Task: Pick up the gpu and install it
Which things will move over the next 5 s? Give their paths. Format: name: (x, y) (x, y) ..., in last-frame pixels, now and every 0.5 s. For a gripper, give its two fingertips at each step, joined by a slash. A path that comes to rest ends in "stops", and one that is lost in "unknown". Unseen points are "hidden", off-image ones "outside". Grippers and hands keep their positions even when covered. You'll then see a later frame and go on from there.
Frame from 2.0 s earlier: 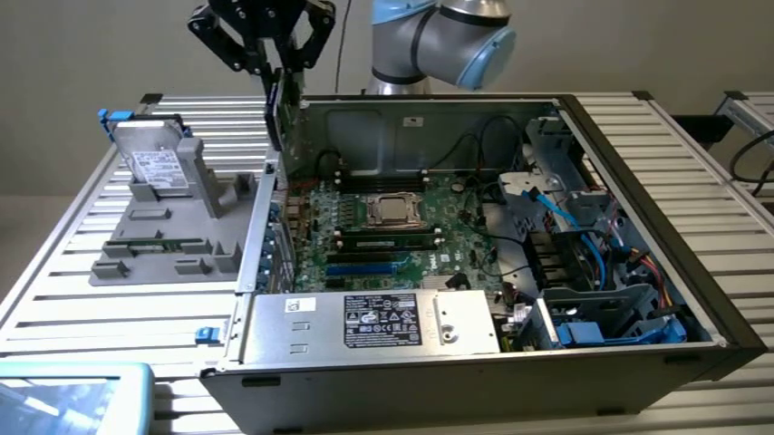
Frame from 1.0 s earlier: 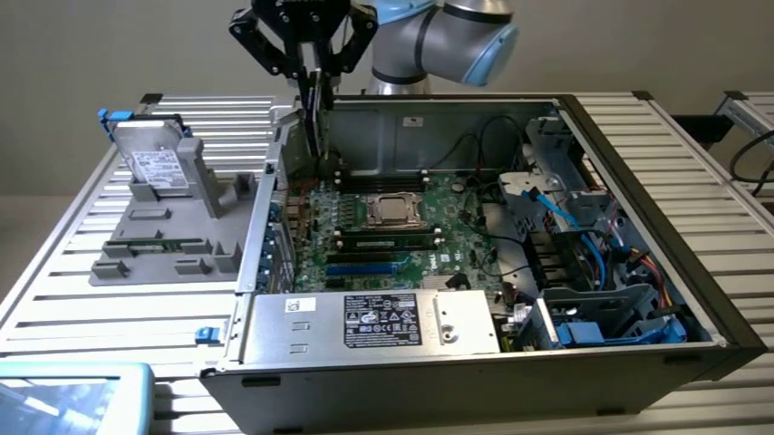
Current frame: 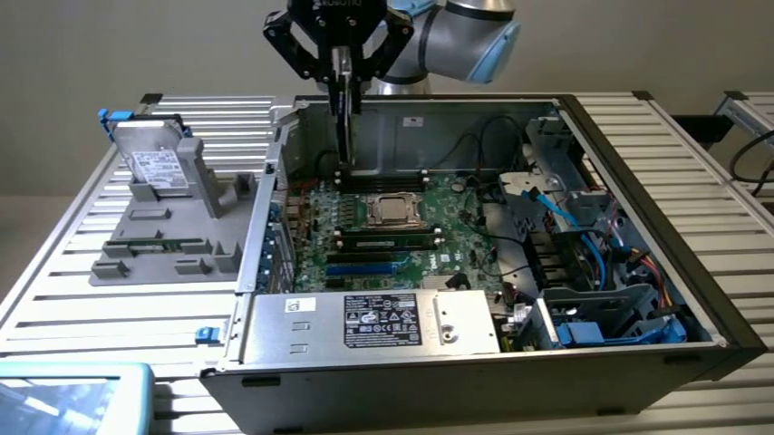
graphics card: (346, 117) (361, 117) (372, 118) (382, 118) (392, 120) (402, 121) (412, 122) (412, 124) (412, 127) stops
gripper: (354, 106)/(337, 107) (369, 109)/(352, 109) (380, 110)/(362, 110) (388, 111)/(371, 110) (397, 113)/(380, 112) (415, 116)/(397, 116) (417, 117)/(400, 117) (417, 117)/(400, 117) (417, 118)/(400, 118) (417, 125)/(400, 125) (416, 128)/(399, 127)

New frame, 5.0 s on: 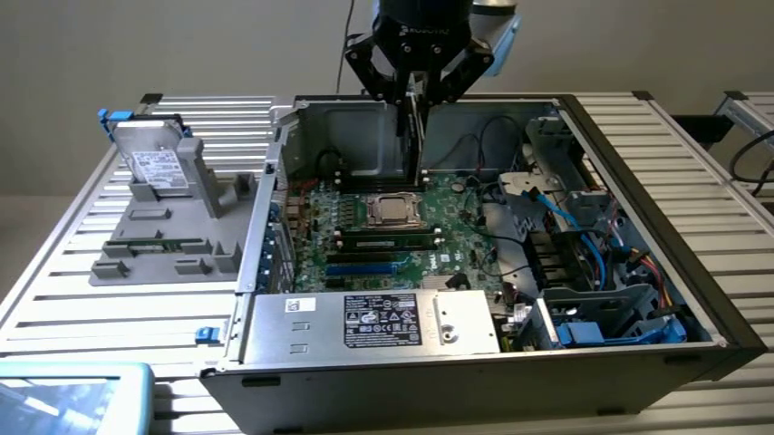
graphics card: (411, 132) (410, 132) (408, 131) (406, 129) (403, 127) (401, 126) (399, 125) (396, 125) (393, 124) stops
gripper: (416, 128)/(399, 127) (416, 128)/(399, 128) (414, 127)/(397, 127) (412, 125)/(396, 126) (409, 123)/(394, 125) (407, 120)/(392, 124) (404, 119)/(390, 123) (403, 119)/(389, 124) stops

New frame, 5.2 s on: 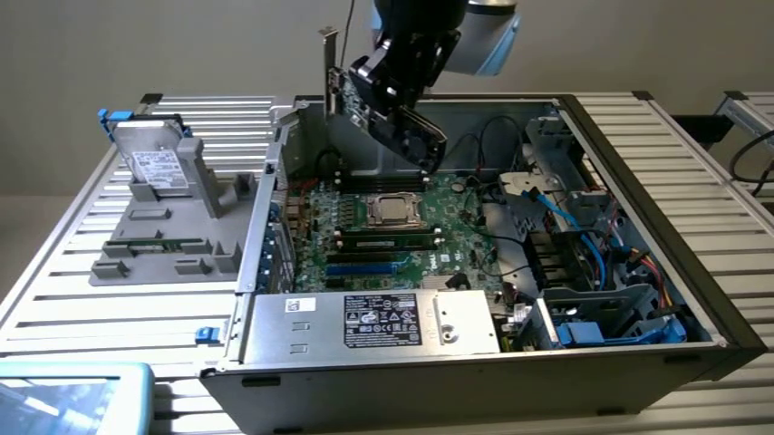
graphics card: (387, 123) (385, 124) (382, 124) (383, 126) (383, 128) (383, 132) (383, 134) (383, 136) (384, 138) (384, 142) (386, 146)
gripper: (397, 123)/(386, 131) (395, 126)/(385, 134) (394, 127)/(386, 136) (398, 129)/(391, 138) (401, 131)/(395, 141) (400, 133)/(395, 143) (399, 135)/(396, 145) (399, 136)/(397, 146) (399, 138)/(399, 148) (400, 141)/(401, 151) (403, 145)/(405, 156)

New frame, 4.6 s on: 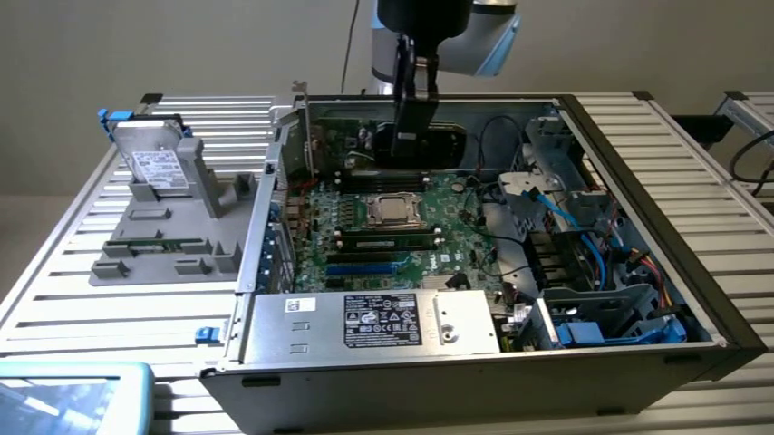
graphics card: (385, 143) (386, 146) (387, 149) (387, 149) (389, 153) (389, 159) (388, 165) (387, 166) stops
gripper: (401, 142)/(402, 152) (403, 146)/(405, 156) (403, 146)/(405, 156) (404, 147)/(405, 157) (406, 150)/(407, 160) (405, 157)/(407, 166) (402, 163)/(404, 173) stops

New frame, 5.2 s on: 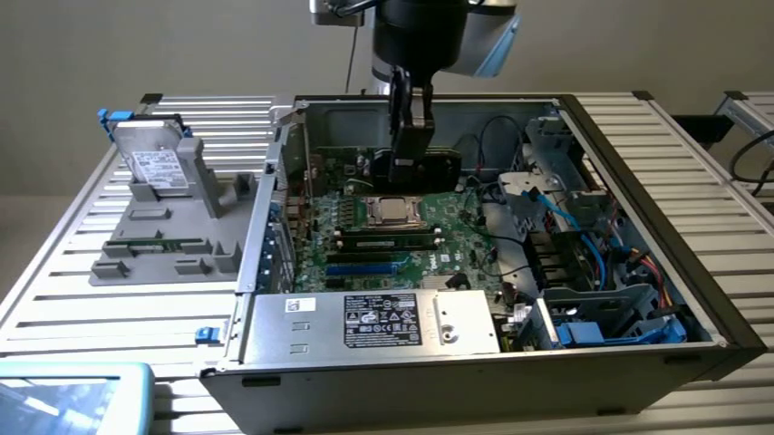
graphics card: (382, 170) (379, 170) (377, 171) (376, 172) (376, 177) (376, 182) (376, 187) (376, 192) (374, 198) (372, 203) (369, 209)
gripper: (397, 168)/(398, 178) (393, 168)/(394, 178) (392, 167)/(393, 177) (391, 169)/(393, 179) (390, 173)/(391, 183) (390, 179)/(391, 189) (390, 184)/(391, 194) (390, 190)/(391, 200) (390, 195)/(391, 205) (385, 198)/(386, 209) (383, 203)/(384, 214)

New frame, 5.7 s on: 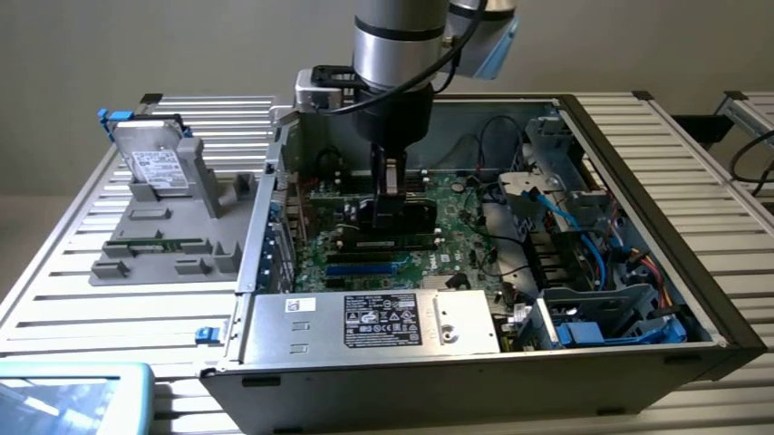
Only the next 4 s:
graphics card: (366, 216) (365, 219) (365, 222) (363, 226) (361, 231) (360, 235) (358, 240) (357, 243) (356, 245)
gripper: (381, 213)/(382, 224) (380, 217)/(381, 228) (380, 218)/(380, 229) (378, 223)/(378, 233) (376, 228)/(377, 239) (376, 233)/(376, 244) (374, 237)/(375, 248) (372, 241)/(373, 252) (369, 243)/(370, 254)

